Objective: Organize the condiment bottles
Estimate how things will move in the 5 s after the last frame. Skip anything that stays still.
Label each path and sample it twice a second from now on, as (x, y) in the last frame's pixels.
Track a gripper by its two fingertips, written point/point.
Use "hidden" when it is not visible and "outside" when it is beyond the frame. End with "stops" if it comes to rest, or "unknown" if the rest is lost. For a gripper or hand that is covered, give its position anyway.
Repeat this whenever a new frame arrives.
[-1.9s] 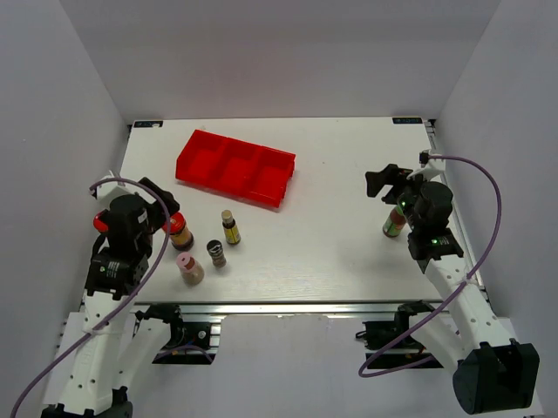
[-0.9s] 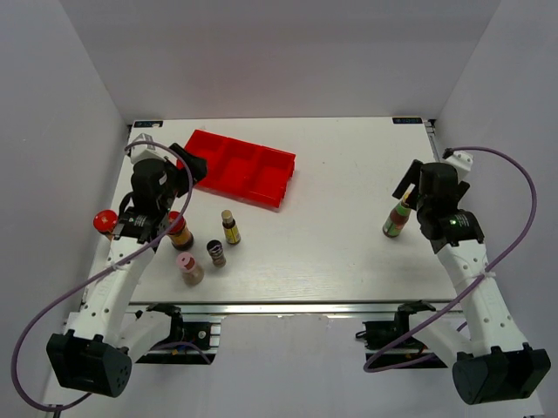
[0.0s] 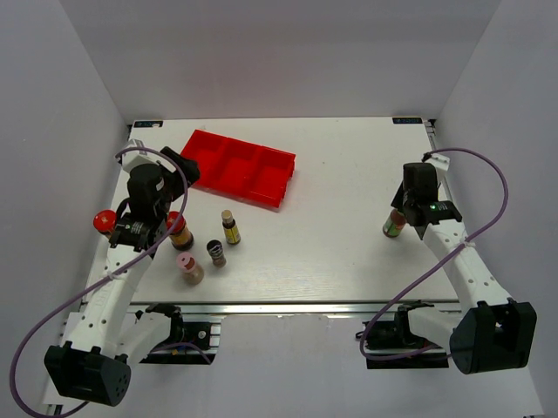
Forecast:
green-labeled sauce bottle with yellow cap: (398, 218) (382, 216) (323, 166) (292, 151) (277, 151) (276, 157) stops
robot's left gripper: (172, 179)/(194, 162) (173, 181)/(195, 163) (173, 188)/(194, 170) (172, 193)/(194, 175) (179, 197)/(201, 179) (193, 203)/(215, 187) (204, 212)/(228, 200) (211, 218)/(237, 209) (214, 214)/(239, 209) (214, 220)/(234, 217) (221, 220)/(232, 218)
robot's right gripper: (402, 199)/(414, 203) (386, 195)/(398, 198) (322, 147)/(333, 145) (279, 122)/(289, 118) (273, 139)/(282, 135) (271, 144)/(280, 139) (260, 141)/(281, 129) (278, 122)/(304, 110) (318, 138)/(348, 133) (342, 148)/(374, 149) (349, 149)/(380, 152)

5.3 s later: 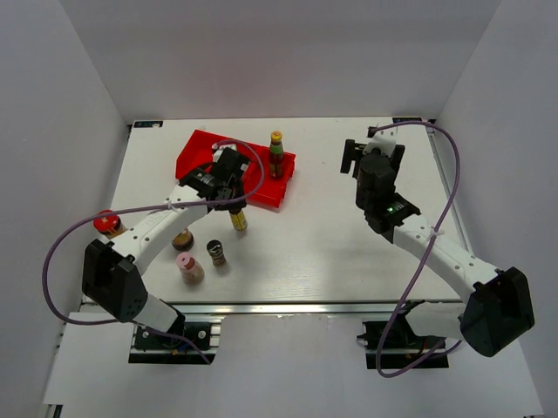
small yellow-labeled bottle: (236, 214) (259, 170) (269, 166) (268, 174) stops
robot's left gripper: (229, 204)/(240, 203) (253, 161)/(264, 161) (263, 158)/(273, 159) (262, 164)/(272, 164) (264, 167)/(273, 168) (262, 166)/(278, 167) (257, 165)/(283, 167) (250, 162)/(277, 162) (212, 183)/(242, 178) (186, 233)/(215, 222) (204, 247)/(232, 241)
robot's right gripper: (354, 150)/(385, 154) (372, 159)/(401, 165) (376, 160)/(405, 167) (377, 161)/(406, 168) (379, 162)/(408, 169) (379, 165)/(408, 172) (379, 165)/(408, 173) (378, 165)/(407, 172) (367, 164)/(396, 167) (304, 188)/(328, 175) (307, 188)/(331, 177)

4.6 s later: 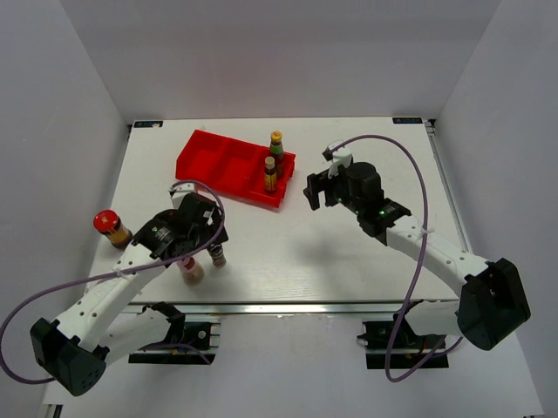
black-capped spice shaker: (216, 253) (216, 253) (216, 250) (229, 186) (240, 151) (242, 144) (240, 150) (239, 155) stops
robot's left gripper: (192, 243)/(222, 234) (204, 251)/(231, 245) (211, 250)/(226, 248) (222, 189)/(237, 186) (234, 141)/(247, 139) (235, 144)/(248, 142) (233, 155)/(245, 153) (233, 155)/(246, 153) (228, 157)/(252, 153) (228, 154)/(252, 150) (200, 169)/(227, 161)
robot's right gripper: (304, 190)/(327, 178) (309, 187)/(333, 176) (314, 182)/(340, 172) (326, 177)/(354, 172) (356, 171)/(383, 174) (358, 173)/(385, 176) stops

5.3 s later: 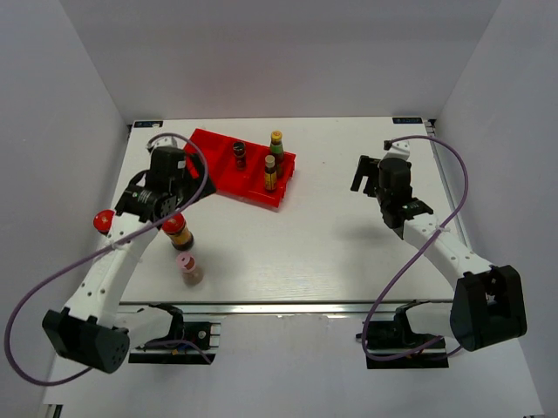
pink-capped spice bottle: (190, 268) (190, 268) (190, 268) (197, 254) (207, 224) (225, 170) (231, 168) stops
robot's left gripper: (184, 198)/(212, 186) (166, 259)/(193, 242) (175, 271)/(201, 253) (183, 265)/(198, 256) (197, 222)/(212, 214) (217, 161)/(232, 156) (223, 164)/(238, 161) (226, 170)/(240, 167) (223, 169)/(242, 165) (215, 168)/(241, 163) (175, 212)/(202, 197)
robot's right gripper: (357, 175)/(384, 179) (357, 175)/(384, 178) (358, 175)/(385, 178) (359, 174)/(386, 178) (359, 174)/(386, 179) (364, 174)/(391, 179) (368, 177)/(396, 182) (368, 181)/(396, 185) (369, 181)/(397, 185) (367, 181)/(395, 185) (349, 161)/(376, 164)

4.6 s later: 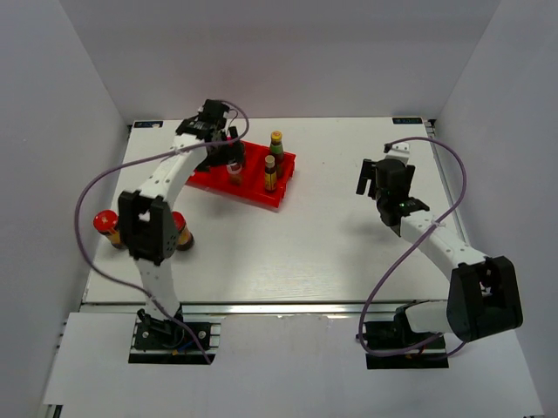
red-lidded sauce jar: (178, 231) (178, 231) (178, 231) (178, 231) (178, 231) (179, 226) (185, 198) (192, 158) (198, 147) (204, 143) (205, 142)
robot's left gripper: (211, 170)/(237, 164) (173, 222)/(199, 205) (164, 236)/(188, 218) (166, 234)/(188, 216) (166, 236)/(186, 219) (168, 236)/(187, 221) (171, 201)/(190, 187) (180, 155)/(200, 144) (185, 144)/(205, 135) (193, 145)/(212, 138) (195, 142)/(214, 135)
robot's right gripper: (366, 180)/(393, 184) (345, 157)/(371, 160) (337, 161)/(362, 163) (338, 162)/(362, 164) (340, 162)/(365, 164) (342, 163)/(367, 165) (347, 162)/(373, 164) (349, 167)/(375, 170) (349, 174)/(376, 177) stops

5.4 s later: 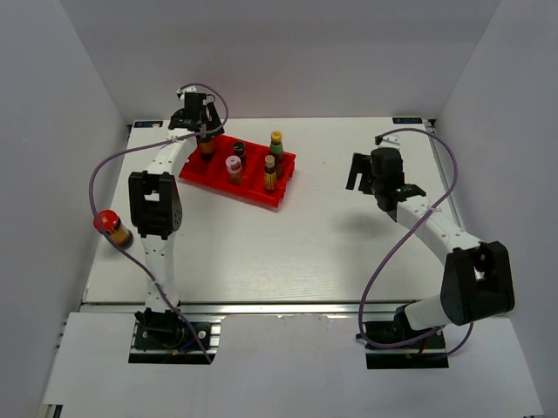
red-lidded sauce jar: (113, 229) (113, 229) (113, 229) (113, 229) (113, 229) (114, 228) (126, 216) (167, 150) (185, 148) (188, 148) (192, 153)
robot's left gripper: (193, 139)/(216, 131) (188, 123)/(212, 114) (143, 183)/(165, 162) (104, 235)/(116, 207) (103, 236)/(113, 209) (107, 237)/(116, 214) (119, 224)/(130, 203) (158, 149)/(177, 136) (175, 145)/(194, 137) (180, 145)/(199, 138) (184, 152)/(203, 145)
robot's right gripper: (351, 178)/(378, 181) (352, 179)/(378, 182) (359, 176)/(385, 181) (356, 178)/(382, 183) (355, 178)/(381, 183) (356, 180)/(382, 185) (357, 180)/(383, 185) (359, 179)/(385, 184) stops

